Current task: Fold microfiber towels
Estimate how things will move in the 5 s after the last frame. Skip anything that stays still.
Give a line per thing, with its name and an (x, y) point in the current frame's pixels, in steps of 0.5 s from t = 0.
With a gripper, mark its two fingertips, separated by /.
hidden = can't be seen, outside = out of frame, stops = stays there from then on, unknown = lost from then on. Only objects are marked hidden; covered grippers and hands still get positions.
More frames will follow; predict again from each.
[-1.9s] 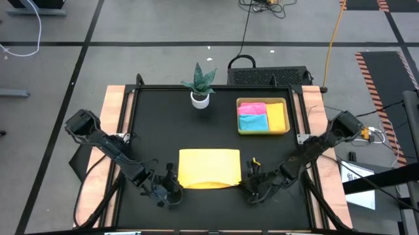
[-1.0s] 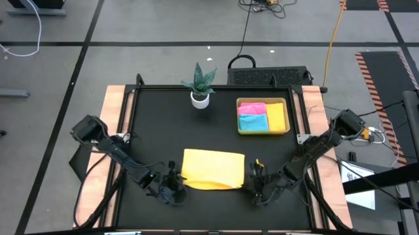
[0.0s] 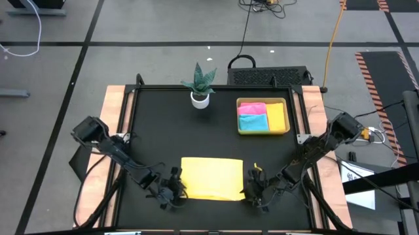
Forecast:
yellow microfiber towel: (212, 179) (210, 180) (208, 182) (206, 183) (206, 183) (206, 183) (207, 182) (211, 184) (212, 185) (210, 187) (216, 185)
left gripper: (187, 188)/(183, 194) (184, 192)/(182, 195) (182, 192)/(180, 195) (179, 192)/(177, 195) (181, 191)/(179, 197) (182, 193)/(180, 198) (184, 195)/(182, 199) (192, 194)/(190, 201) (201, 196)/(198, 203) (210, 201)/(207, 207) (212, 197)/(210, 203)
right gripper: (240, 193)/(243, 199) (240, 194)/(243, 198) (240, 195)/(243, 198) (243, 195)/(244, 199) (235, 199)/(238, 204) (233, 198)/(237, 203) (236, 195)/(239, 199) (241, 197)/(242, 201) (239, 197)/(240, 202) (226, 195)/(228, 199) (232, 188)/(232, 192)

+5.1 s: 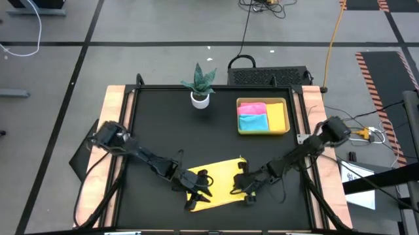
yellow microfiber towel: (218, 184) (218, 180) (220, 180) (216, 183) (214, 181) (213, 181) (210, 184) (208, 185) stops
left gripper: (212, 196)/(210, 202) (199, 165)/(196, 175) (192, 170)/(189, 178) (187, 185)/(185, 198) (198, 179)/(191, 194) (219, 136)/(219, 146) (202, 158)/(203, 166) (198, 163)/(197, 171) (202, 158)/(198, 164) (200, 155)/(198, 159) (198, 154)/(196, 158)
right gripper: (234, 186)/(233, 191) (237, 164)/(240, 170) (231, 160)/(234, 163) (221, 152)/(223, 155) (217, 163)/(221, 165) (239, 170)/(243, 174) (233, 161)/(234, 165) (230, 157)/(230, 161) stops

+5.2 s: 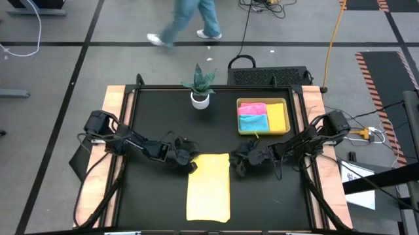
yellow microfiber towel: (209, 187) (209, 188) (209, 188) (209, 185) (208, 170) (208, 162) (208, 165) (207, 166) stops
left gripper: (198, 154)/(196, 157) (197, 155)/(195, 158) (196, 156)/(194, 160) (195, 154)/(193, 157) (194, 144)/(193, 147) (193, 147)/(192, 149) (192, 163)/(192, 165) (190, 168)/(192, 171) (187, 168)/(193, 175) (185, 169)/(193, 178) (188, 159)/(187, 166)
right gripper: (229, 154)/(229, 161) (226, 153)/(226, 160) (223, 152)/(223, 159) (224, 151)/(224, 156) (226, 141)/(227, 144) (224, 147)/(226, 149) (223, 166)/(225, 168) (222, 170)/(224, 173) (220, 169)/(222, 175) (219, 168)/(220, 177) (220, 159)/(224, 163)

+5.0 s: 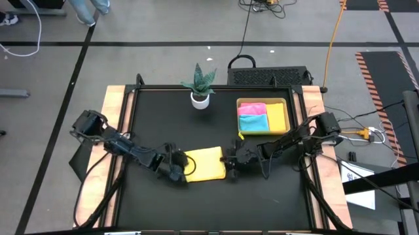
yellow microfiber towel: (204, 164) (204, 165) (204, 164) (204, 164) (205, 166) (209, 170) (213, 171) (211, 178) (209, 182) stops
left gripper: (188, 159)/(187, 166) (192, 163)/(189, 170) (188, 159)/(187, 166) (199, 151)/(198, 156) (208, 146)/(207, 150) (209, 157)/(210, 162) (204, 156)/(204, 168) (199, 178)/(199, 186) (199, 179)/(199, 185) (201, 162)/(200, 169) (197, 167)/(194, 175)
right gripper: (220, 159)/(224, 163) (215, 154)/(219, 157) (218, 146)/(221, 151) (218, 154)/(221, 157) (217, 161)/(220, 163) (217, 166)/(219, 167) (223, 165)/(226, 166) (224, 161)/(227, 164) (223, 164)/(227, 168) (222, 169)/(226, 173) (226, 167)/(227, 173)

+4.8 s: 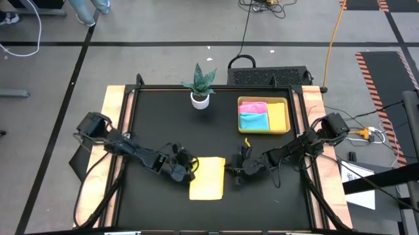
left gripper: (197, 161)/(194, 170) (196, 176)/(195, 184) (196, 184)/(195, 191) (195, 191)/(194, 196) (195, 197)/(194, 201) (203, 194)/(197, 201) (202, 193)/(199, 199) (202, 191)/(199, 193) (200, 186)/(198, 189) (200, 185)/(198, 187) (201, 176)/(200, 179)
right gripper: (225, 165)/(226, 170) (229, 170)/(230, 177) (233, 177)/(234, 183) (237, 184)/(239, 190) (241, 191)/(244, 196) (240, 189)/(244, 195) (236, 187)/(240, 194) (230, 185)/(235, 189) (227, 184)/(231, 186) (227, 181)/(229, 184) (228, 173)/(230, 175)

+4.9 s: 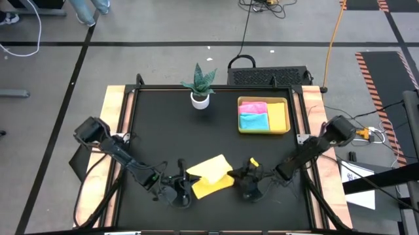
yellow microfiber towel: (210, 176) (215, 192) (219, 167) (218, 172) (218, 174) (217, 174) (217, 174) (217, 174) (217, 175) (216, 177) (215, 178)
left gripper: (201, 177)/(200, 180) (202, 172)/(200, 175) (202, 148)/(200, 150) (200, 167)/(199, 169) (195, 176)/(194, 180) (197, 181)/(195, 188) (200, 186)/(199, 193) (202, 183)/(200, 189) (202, 184)/(200, 188) (200, 188)/(198, 190) (196, 189)/(195, 191)
right gripper: (227, 172)/(229, 175) (233, 174)/(235, 176) (233, 146)/(235, 148) (235, 169)/(237, 171) (236, 178)/(238, 180) (235, 179)/(237, 181) stops

